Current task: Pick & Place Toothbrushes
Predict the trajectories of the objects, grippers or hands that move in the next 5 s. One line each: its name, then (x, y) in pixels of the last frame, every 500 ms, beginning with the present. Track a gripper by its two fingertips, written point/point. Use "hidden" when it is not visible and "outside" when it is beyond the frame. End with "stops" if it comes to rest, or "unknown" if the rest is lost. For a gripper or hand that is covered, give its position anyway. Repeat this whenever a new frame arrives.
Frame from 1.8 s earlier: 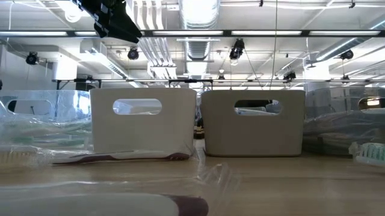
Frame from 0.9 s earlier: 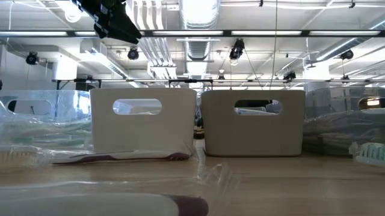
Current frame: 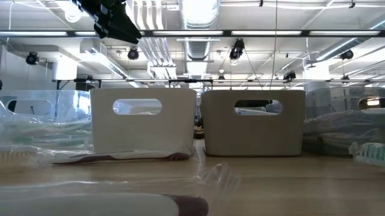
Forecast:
wrapped purple and white toothbrush: hidden hidden hidden hidden hidden (307, 46) (244, 5) hidden hidden hidden hidden
robot's left gripper: (136, 41)/(140, 36) (136, 41)/(140, 36) (136, 41)/(140, 36) (136, 41)/(140, 36) (137, 42)/(140, 37) (145, 55)/(146, 49) (151, 12)/(143, 2) outside outside outside outside
robot's right gripper: outside outside outside outside outside (309, 52)/(307, 53) outside outside outside outside outside

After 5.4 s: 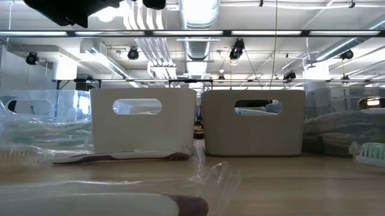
wrapped purple and white toothbrush: hidden (191, 17) (180, 30) (170, 52) (168, 54) (161, 60) (150, 79) (150, 89) (145, 104) (143, 111) (143, 112)
robot's left gripper: outside (194, 4)/(194, 2) (173, 42)/(175, 40) (164, 51)/(166, 49) (160, 54)/(162, 53) (148, 67)/(151, 66) (140, 79)/(143, 78) (144, 86)/(147, 85) (139, 112)/(143, 111) (140, 108)/(152, 104) (132, 97)/(148, 90)

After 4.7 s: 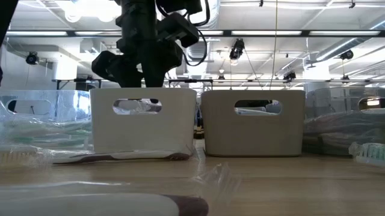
robot's left gripper: (137, 105)/(153, 99) (145, 90)/(159, 84) (158, 33)/(168, 27) (149, 30)/(158, 27) (154, 8)/(160, 2) outside outside (156, 1)/(162, 6) (160, 0)/(166, 6) (163, 0)/(168, 5) (163, 1)/(169, 5)
robot's right gripper: outside (301, 5)/(298, 6) (278, 29)/(277, 30) (270, 76)/(269, 77) (271, 106)/(268, 105) (267, 117)/(265, 117) (269, 123)/(266, 123) (270, 132)/(267, 131) (272, 143)/(270, 143) (271, 143)/(271, 143) (269, 134)/(269, 134)

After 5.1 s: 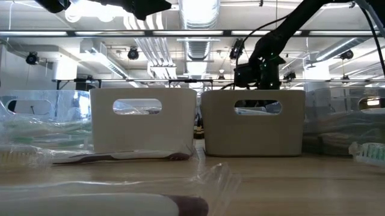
wrapped green and white toothbrush: hidden (257, 105) (249, 60) (244, 16) (243, 1) hidden hidden hidden hidden hidden hidden
robot's left gripper: (163, 1)/(169, 5) (163, 2)/(169, 5) (163, 4)/(169, 4) outside outside outside outside outside outside outside outside
robot's right gripper: (271, 133)/(270, 133) (262, 109)/(262, 109) (251, 68)/(251, 68) (239, 11)/(238, 12) outside outside outside outside outside outside outside

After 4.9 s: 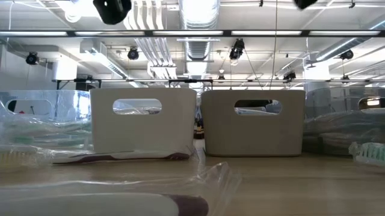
wrapped green and white toothbrush: hidden hidden hidden hidden hidden hidden hidden (111, 6) (122, 20) (100, 48) (80, 60)
robot's left gripper: outside outside outside outside outside outside outside outside (132, 19)/(132, 17) (106, 52)/(107, 51) (86, 66)/(87, 65)
robot's right gripper: outside outside outside outside outside outside outside outside (276, 35)/(275, 34) (307, 47)/(307, 47) (319, 39)/(319, 39)

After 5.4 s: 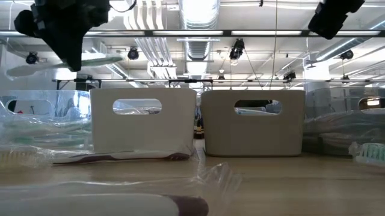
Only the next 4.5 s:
wrapped green and white toothbrush: (64, 65) (56, 81) (67, 86) (65, 103) (67, 112) (67, 116) (65, 119) stops
robot's left gripper: (77, 68)/(78, 68) (68, 84)/(69, 84) (79, 90)/(81, 90) (79, 103)/(80, 103) (78, 113)/(80, 113) (79, 119)/(82, 120) (67, 112)/(76, 112) (81, 80)/(92, 78) (88, 48)/(100, 40) (46, 12)/outside
robot's right gripper: (314, 29)/(314, 29) (306, 37)/(306, 37) (306, 37)/(306, 37) (305, 38)/(305, 38) (306, 39)/(306, 39) (311, 51)/(311, 51) (311, 53)/(311, 53) (311, 53)/(311, 53) (304, 48)/(304, 48) (295, 39)/(295, 40)

